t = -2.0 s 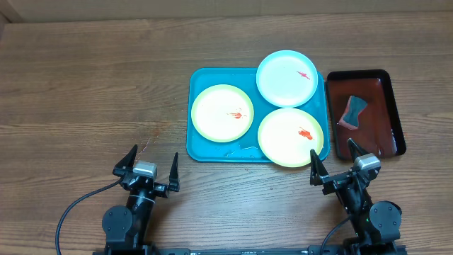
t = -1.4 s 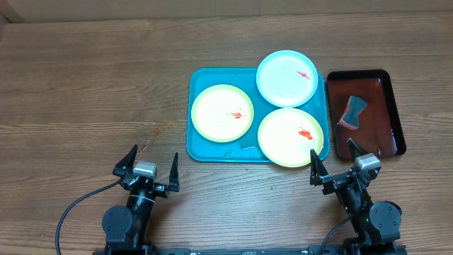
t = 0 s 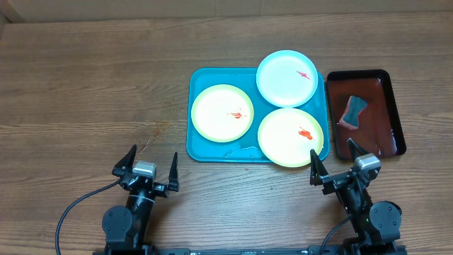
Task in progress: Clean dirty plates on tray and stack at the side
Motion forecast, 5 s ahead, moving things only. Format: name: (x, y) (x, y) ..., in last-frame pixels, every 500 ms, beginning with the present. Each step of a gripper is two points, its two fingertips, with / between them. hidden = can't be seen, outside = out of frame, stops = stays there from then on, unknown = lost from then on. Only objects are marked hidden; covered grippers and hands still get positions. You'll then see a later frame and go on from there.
robot's left gripper: (137, 146)/(175, 153) (137, 146)/(174, 153) (137, 150)/(174, 155) (127, 140)/(167, 146) (124, 120)/(165, 123) (131, 102)/(170, 102) (152, 105)/(174, 102) (180, 116)/(193, 112) (186, 118)/(195, 115) (188, 118)/(195, 117) (192, 123)/(198, 122)
robot's right gripper: (312, 150)/(348, 141) (312, 150)/(348, 141) (310, 151)/(345, 140) (311, 149)/(347, 135) (310, 138)/(346, 127) (311, 117)/(350, 114) (305, 101)/(337, 103) (377, 92)/(404, 110) (378, 102)/(404, 120) (375, 103)/(402, 118) (373, 104)/(400, 119)

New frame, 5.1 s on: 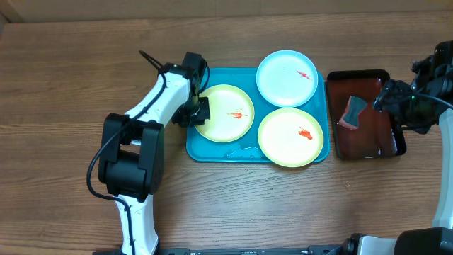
pink and green sponge: (352, 113) (352, 113) (352, 113) (352, 113) (352, 113) (352, 113) (351, 108) (358, 98) (348, 93) (299, 90) (262, 92)
robot's left gripper: (193, 125)/(198, 124) (198, 121)/(198, 121) (196, 118)/(196, 118) (195, 116)/(196, 116) stops
robot's right gripper: (373, 103)/(400, 118) (377, 101)/(399, 112) (371, 98)/(387, 107) (353, 102)/(363, 108) (353, 108)/(362, 113) (348, 113)/(355, 117) (346, 122)/(346, 122) (363, 91)/(363, 91) (368, 91)/(368, 91) (324, 85)/(324, 85) (251, 98)/(251, 98)

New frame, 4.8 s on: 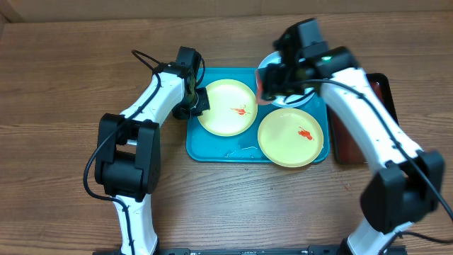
pink and green sponge: (266, 88) (253, 102) (239, 108) (244, 106) (246, 110) (229, 106) (243, 98) (237, 109) (230, 110) (222, 105) (215, 99)
robot's left gripper: (198, 113)/(198, 113) (198, 113)/(198, 113) (198, 113)/(198, 112) (198, 113)/(198, 112) (200, 113)/(200, 113) (200, 113)/(200, 113) (200, 113)/(200, 113) (200, 113)/(200, 113) (201, 106)/(201, 106) stops
robot's right gripper: (263, 88)/(263, 88) (244, 112)/(244, 112) (235, 105)/(235, 105) (238, 105)/(238, 105) (253, 110)/(253, 110) (220, 108)/(220, 108) (247, 100)/(247, 100) (238, 111)/(238, 111) (229, 110)/(229, 110) (216, 106)/(216, 106) (212, 98)/(212, 98)

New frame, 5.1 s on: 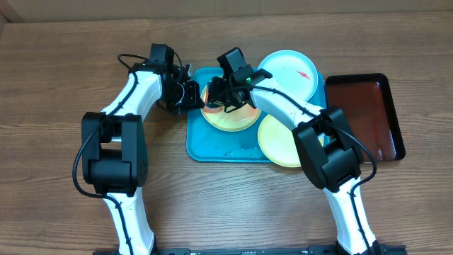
yellow plate: (231, 103) (242, 110) (242, 116) (241, 117) (238, 117) (234, 116) (231, 114) (228, 109) (226, 104) stops
light blue plate: (287, 79) (296, 77) stops
yellow plate: (290, 137) (298, 142) (299, 146) stops
pink and green sponge: (214, 98) (243, 98) (245, 106) (244, 107) (243, 110) (242, 113) (241, 116) (245, 110) (233, 100) (237, 116) (252, 96)
robot's left gripper: (203, 105)/(204, 105) (208, 107)/(208, 107) (204, 105)/(204, 105) (212, 113)/(222, 110) (211, 116)/(217, 115) (211, 116)/(211, 116) (200, 113)/(200, 113) (199, 110)/(199, 110) stops
robot's right gripper: (214, 96)/(214, 96) (255, 101)/(255, 101) (249, 106)/(249, 106) (247, 107)/(247, 107) (247, 107)/(247, 107) (247, 108)/(247, 108) (239, 118)/(239, 118) (249, 106)/(249, 106) (232, 103)/(232, 103) (238, 113)/(238, 113) (240, 101)/(240, 101)

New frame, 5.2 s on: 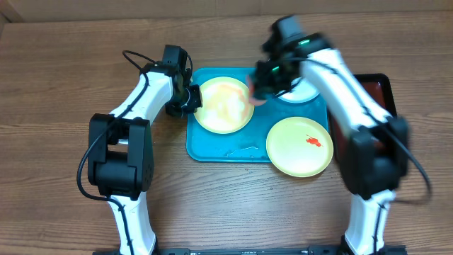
yellow plate: (224, 105) (213, 84) (222, 80) (205, 63) (203, 58) (206, 57) (205, 78) (175, 89) (154, 98) (150, 107) (149, 108)
pink and green sponge: (257, 89) (341, 73) (349, 74) stops
robot's left gripper: (194, 110)/(195, 110) (182, 82)/(182, 82) (192, 71)/(192, 71) (186, 61)/(186, 61) (187, 58)/(187, 58) (191, 58)/(191, 58) (188, 74)/(188, 74) (145, 91)/(145, 91) (126, 109)/(126, 109) (120, 120)/(122, 119) (130, 111)/(162, 102)
robot's right gripper: (258, 88)/(259, 88) (343, 73)/(343, 73) (350, 73)/(350, 73) (350, 74)/(350, 74) (350, 75)/(350, 75) stops

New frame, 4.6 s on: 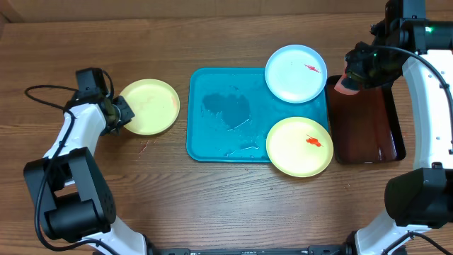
light blue plate: (297, 74) (297, 74) (297, 74) (298, 75) (299, 76) (301, 76) (273, 82) (246, 94) (235, 109) (231, 109) (233, 112)
pink and green sponge: (348, 76) (348, 76) (348, 76) (348, 78) (349, 79) (349, 81) (347, 80) (335, 79) (305, 84) (288, 93) (275, 95)
robot's left gripper: (120, 121)/(128, 116) (138, 94)/(170, 87) (230, 72)/(263, 75) (258, 88)/(285, 82) (264, 91)/(275, 87) (272, 91)/(273, 91) (256, 88)/(256, 88) (215, 90)/(215, 90) (199, 100)/(199, 100) (204, 104)/(205, 104) (203, 109)/(204, 109)
robot's right gripper: (350, 77)/(350, 77) (350, 77)/(350, 77) (350, 78)/(350, 78) (350, 80)/(350, 80) (350, 81)/(350, 81) (350, 81)/(350, 81) (350, 81)/(350, 81) (335, 76)/(335, 76) (296, 91)/(296, 91) (290, 91)/(290, 91) (271, 95)/(271, 95)

